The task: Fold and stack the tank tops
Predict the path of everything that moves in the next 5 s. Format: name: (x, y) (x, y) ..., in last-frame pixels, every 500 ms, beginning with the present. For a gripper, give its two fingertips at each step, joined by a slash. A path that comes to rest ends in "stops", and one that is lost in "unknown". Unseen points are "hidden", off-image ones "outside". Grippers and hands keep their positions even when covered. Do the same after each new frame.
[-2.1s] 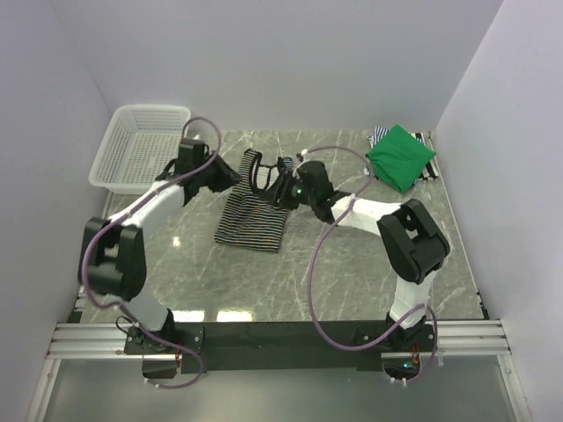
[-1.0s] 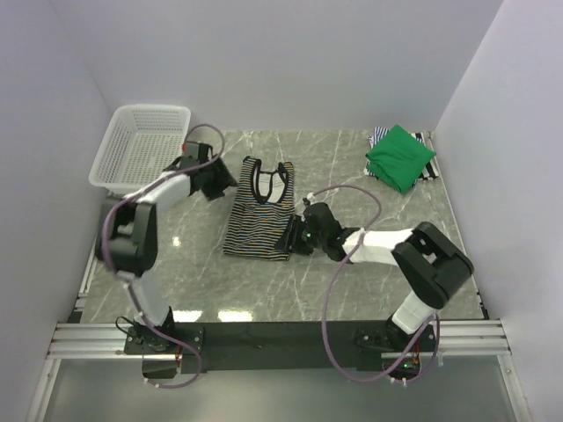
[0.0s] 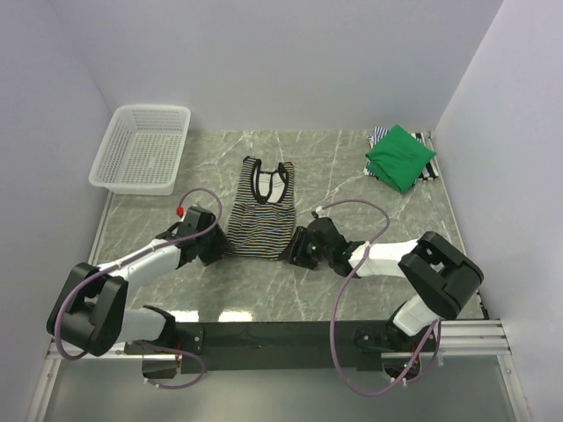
black and white striped tank top: (262, 211) (261, 211) (278, 238) (284, 240) (287, 215) (282, 220) (261, 254) (257, 253) (259, 242) (268, 231) (275, 229)
robot's left gripper: (221, 256)/(233, 248) (229, 250)/(229, 250) (244, 278)/(244, 278) (248, 267)/(248, 267) (259, 209)/(259, 209) (247, 220)/(247, 220) (217, 257)/(217, 257) (219, 239)/(219, 239) (243, 214)/(243, 214) (276, 193)/(277, 192) (274, 177)/(284, 171)
robot's right gripper: (279, 257)/(289, 261) (285, 259)/(285, 259) (278, 293)/(278, 293) (285, 300)/(285, 300) (311, 238)/(311, 238) (292, 249)/(292, 249) (259, 311)/(259, 311) (252, 289)/(252, 289) (272, 263)/(272, 263) (298, 242)/(298, 242) (315, 232)/(322, 236)

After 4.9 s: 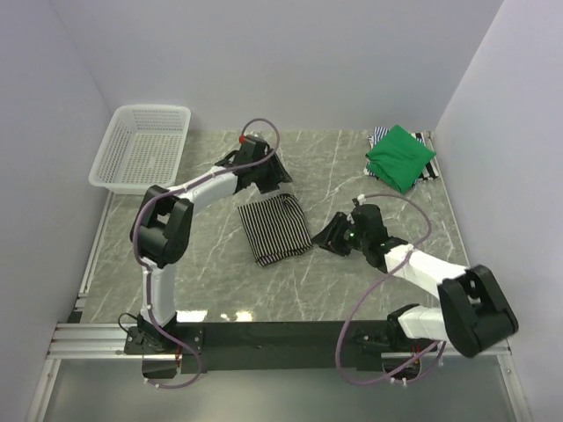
black and white striped tank top: (275, 229) (275, 229) (272, 226) (269, 226) (266, 229) (262, 232) (262, 231) (262, 228) (275, 208) (309, 175) (356, 161)
robot's left gripper: (279, 187)/(290, 179) (256, 192)/(261, 189) (255, 200)/(264, 196) (241, 217)/(248, 213) (244, 233)/(253, 228) (240, 199)/(249, 195) (238, 215)/(247, 212) (241, 216)/(248, 213) (232, 207)/(245, 201) (229, 193)/(243, 188) (232, 207)/(245, 203)
robot's right gripper: (312, 240)/(318, 244) (291, 229)/(298, 231) (304, 240)/(310, 243) (289, 209)/(296, 212) (291, 190)/(302, 194) (281, 248)/(294, 255) (275, 240)/(285, 252) (276, 235)/(283, 241) (288, 205)/(289, 205) (327, 170)/(328, 170) (368, 144)/(370, 144)

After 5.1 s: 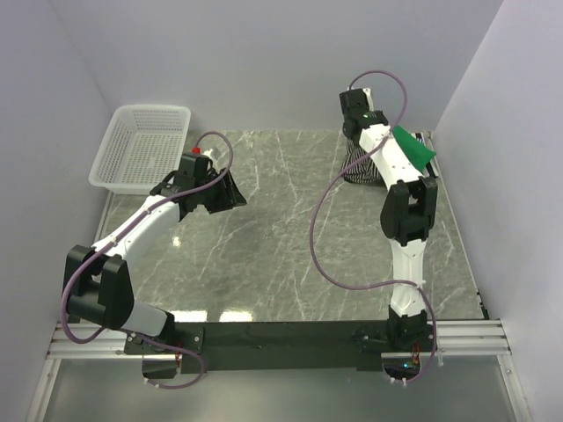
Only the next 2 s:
black and white striped tank top: (365, 158) (383, 150) (390, 152) (397, 155) (403, 156)
robot's right gripper: (373, 143)/(374, 143) (395, 138)/(397, 138) (417, 159)/(419, 160) (412, 158)/(432, 169) (337, 189)/(363, 196)

